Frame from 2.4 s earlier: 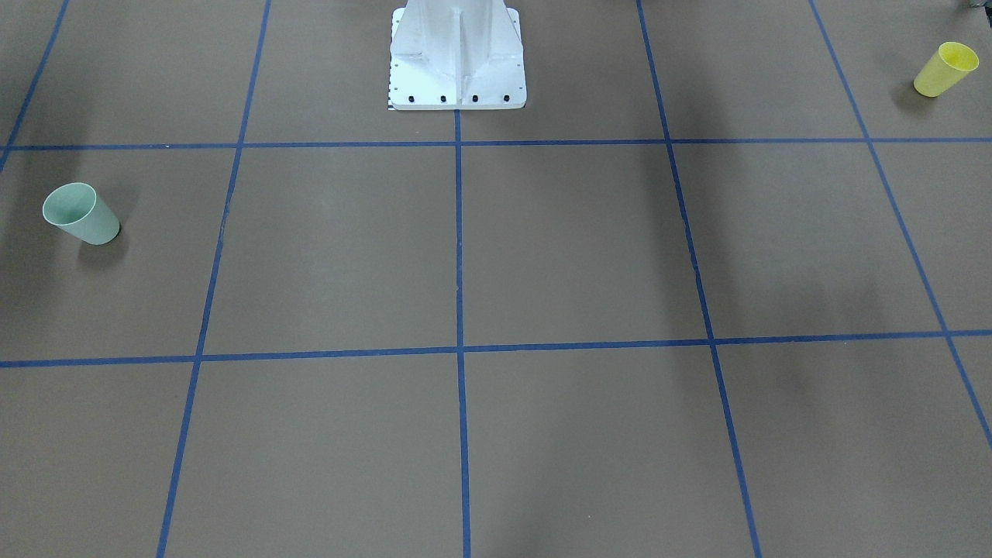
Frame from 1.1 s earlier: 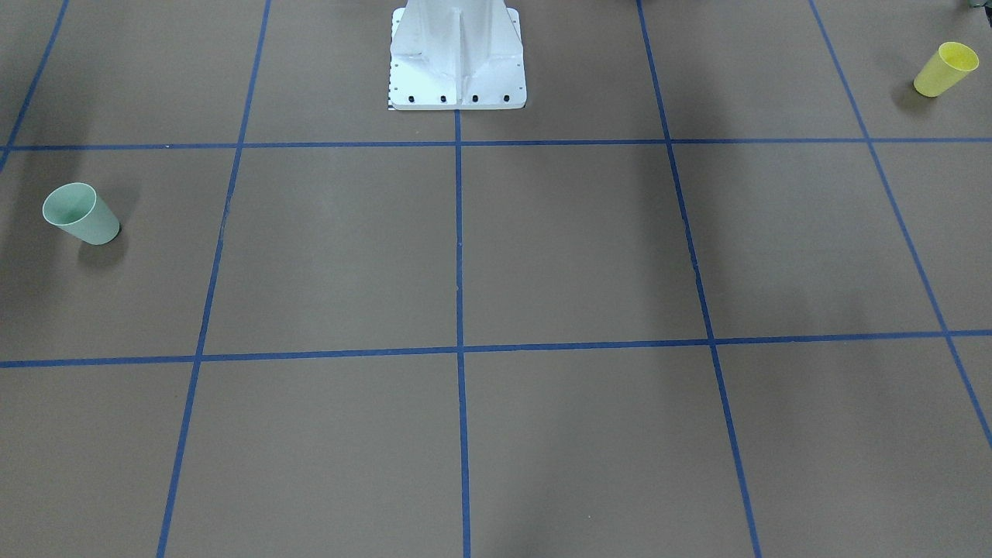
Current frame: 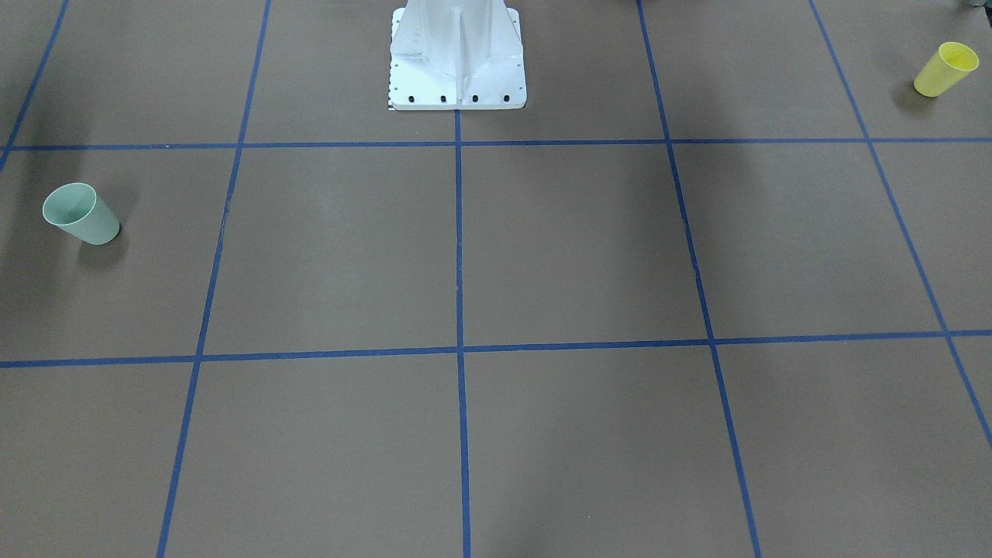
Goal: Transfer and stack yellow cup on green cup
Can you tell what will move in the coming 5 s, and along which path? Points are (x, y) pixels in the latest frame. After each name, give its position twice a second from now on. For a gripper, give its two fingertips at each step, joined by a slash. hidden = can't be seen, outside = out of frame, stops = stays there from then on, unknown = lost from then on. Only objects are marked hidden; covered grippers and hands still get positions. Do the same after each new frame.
robot's left gripper: outside outside outside outside outside outside outside outside outside outside (973, 52)/outside

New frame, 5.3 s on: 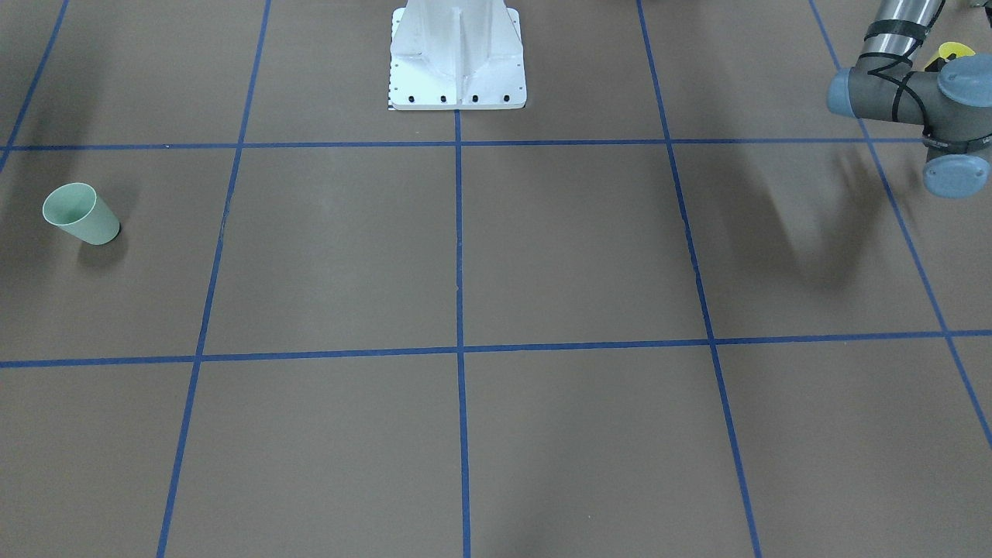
robot's left gripper: (952, 58)/(990, 85) (942, 67)/(981, 92) (930, 67)/(968, 89) (931, 66)/(969, 86) (928, 62)/(965, 79) (925, 57)/(962, 71) (921, 55)/(959, 68) (921, 55)/(955, 67) (926, 53)/(952, 64) (946, 33)/(971, 46) (990, 6)/outside

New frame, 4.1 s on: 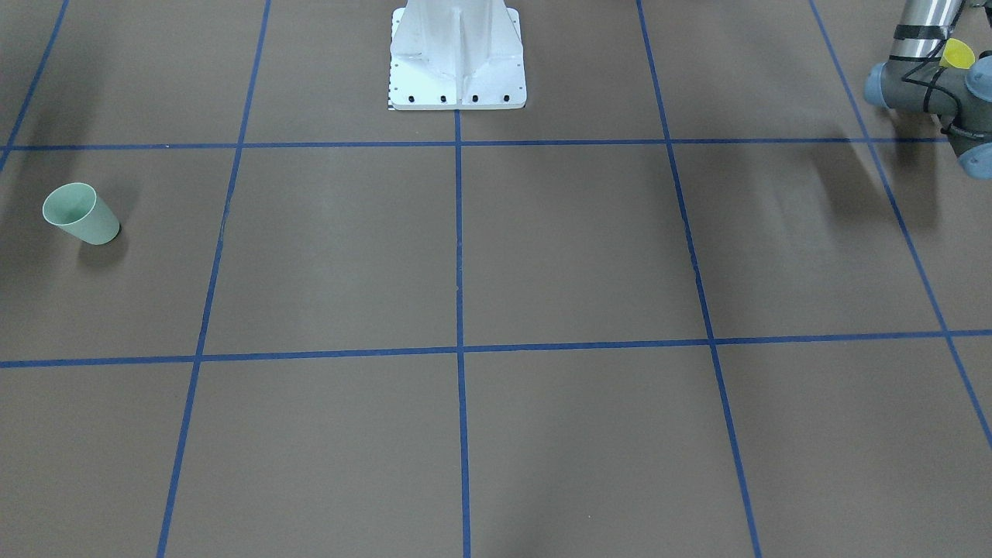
yellow cup: (944, 67) hidden hidden hidden hidden hidden hidden hidden (973, 215) (869, 214) (760, 209)
robot's left gripper: (927, 52)/(953, 63) (950, 29)/(975, 43) outside outside outside outside outside outside outside/(983, 232) (914, 259)/(866, 232) (715, 241)/(690, 200)

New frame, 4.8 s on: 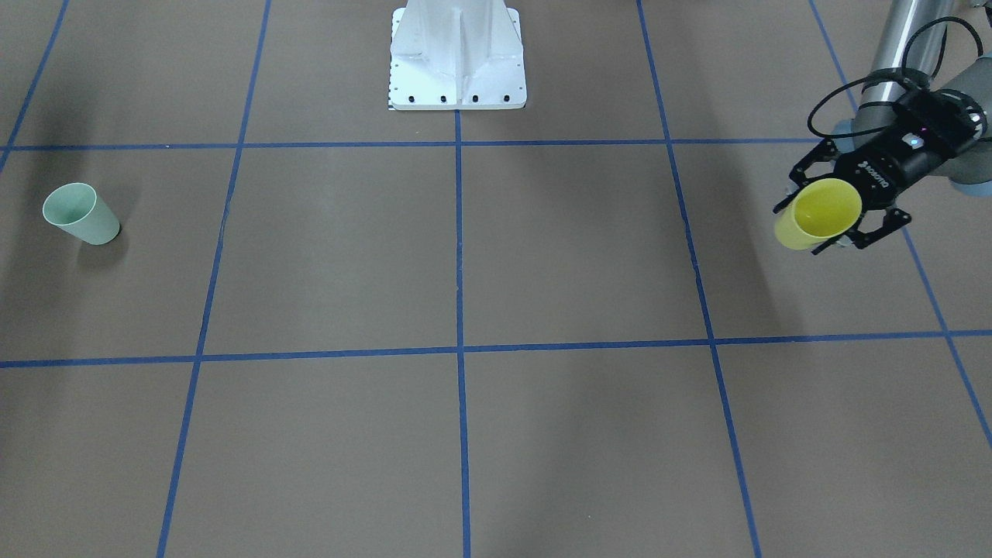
yellow cup: (817, 214) (700, 205) (584, 196) (535, 192) (510, 189) stops
robot's left gripper: (817, 252)/(780, 215) (640, 233)/(622, 189) (555, 227)/(544, 184) (518, 229)/(507, 190) (502, 223)/(491, 186) (499, 220)/(489, 182) (498, 217)/(489, 180) (498, 215)/(489, 178) stops
robot's right gripper: outside outside (213, 201)/(154, 233) (383, 172)/(324, 197) (464, 159)/(404, 180) (489, 162)/(428, 181) (492, 181)/(431, 198) (500, 185)/(440, 201) (506, 186)/(450, 200) (505, 186)/(460, 199) (486, 194)/(482, 196)

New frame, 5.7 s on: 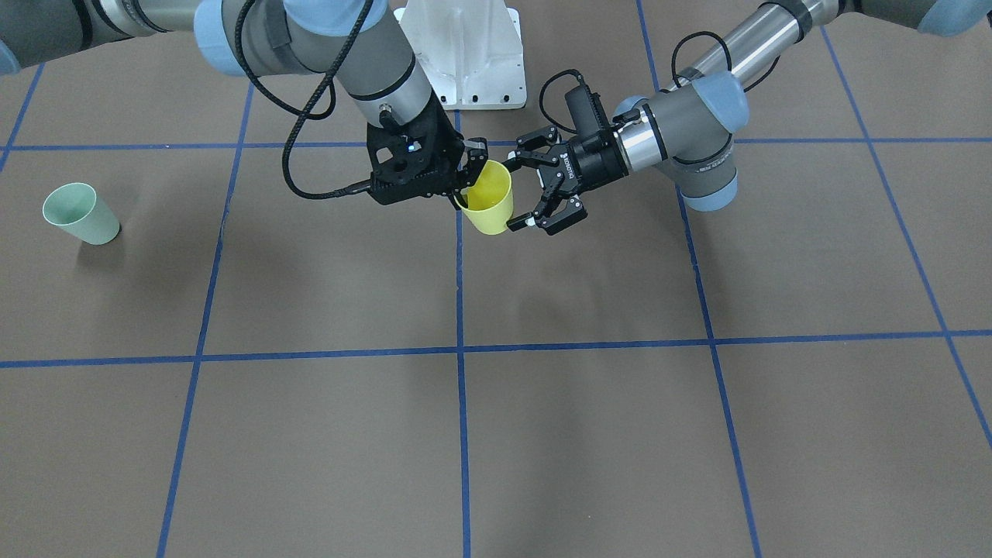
yellow cup: (487, 197) (375, 243) (263, 290) (156, 326) (69, 319) (18, 302) (4, 271) (0, 237) (11, 197) (24, 180) (37, 179)
robot's left gripper: (507, 224)/(494, 174) (513, 237)/(496, 188) (549, 276)/(520, 230) (623, 322)/(582, 281) (745, 353)/(688, 319) (916, 334)/(848, 302) outside/(990, 263) outside outside stops
robot's right gripper: (463, 207)/(461, 207) (368, 267)/(366, 267) (239, 315)/(236, 315) (121, 335)/(118, 335) (19, 332)/(16, 332) outside outside outside outside (13, 183)/(11, 183) (15, 183)/(13, 183)

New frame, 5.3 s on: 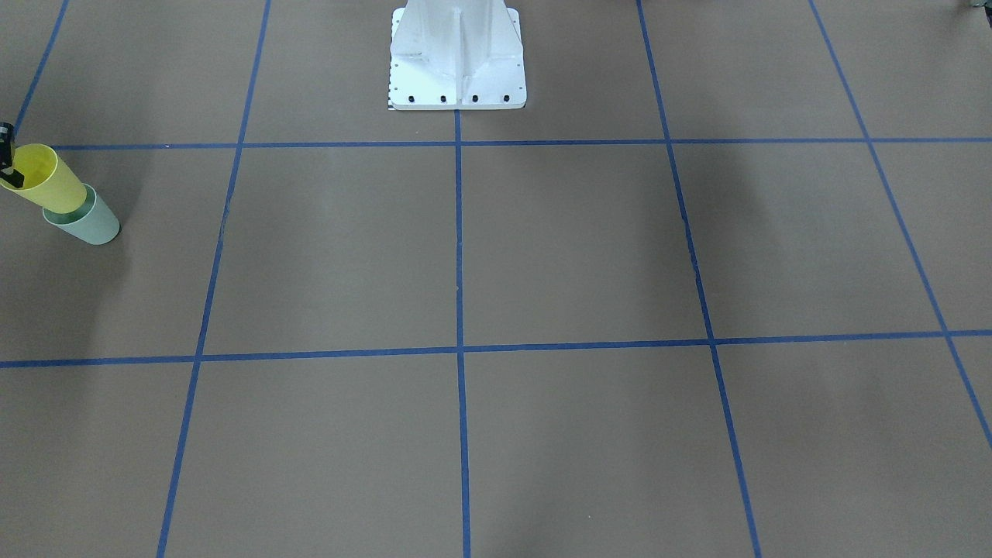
yellow cup: (45, 178) (54, 187) (63, 196) (72, 205) stops
robot's right gripper: (21, 185)/(19, 185) (21, 189)/(19, 189) (38, 189)/(14, 194) (35, 189)/outside outside outside outside stops

